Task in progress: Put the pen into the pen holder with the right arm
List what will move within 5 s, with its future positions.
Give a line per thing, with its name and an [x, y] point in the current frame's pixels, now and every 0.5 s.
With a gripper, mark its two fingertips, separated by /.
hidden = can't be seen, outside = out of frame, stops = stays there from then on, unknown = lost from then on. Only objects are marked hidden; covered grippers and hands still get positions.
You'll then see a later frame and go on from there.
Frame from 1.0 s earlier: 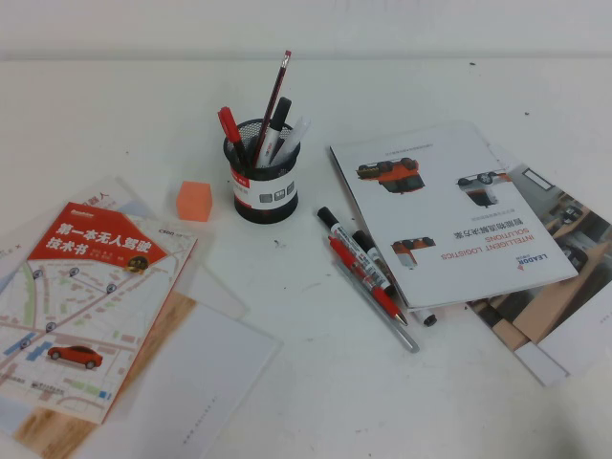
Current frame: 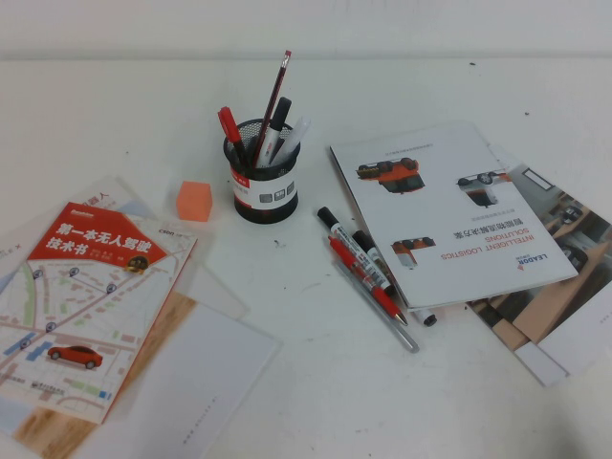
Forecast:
silver gray pen: [376, 306] [376, 306] [376, 306] [376, 306] [376, 306] [376, 306] [376, 306] [376, 306] [375, 307] [363, 304] [320, 245]
robot's right gripper: outside outside outside outside outside [471, 317]/[471, 317] [361, 303]/[371, 297] [376, 316]/[387, 307] [371, 316]/[382, 306] [369, 317]/[381, 306] [311, 261]/[316, 258]

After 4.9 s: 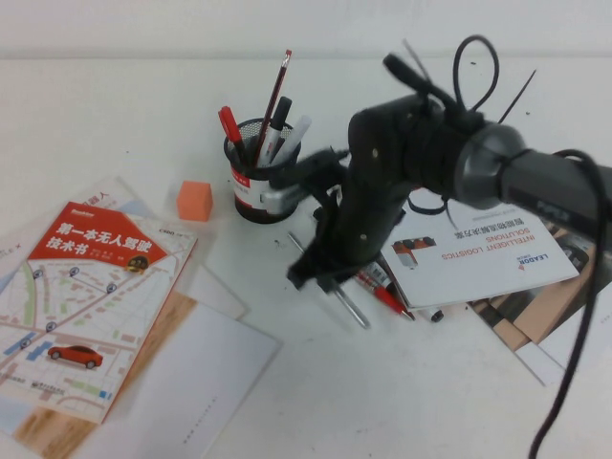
silver gray pen: [329, 280] [285, 105] [257, 88] [252, 133] [250, 151] stops
robot's right gripper: [329, 284]/[334, 281] [281, 111]/[287, 108] [252, 94]/[257, 92] [247, 102]/[278, 91] [300, 58]/[301, 58] [468, 173]/[469, 173] outside outside outside outside outside

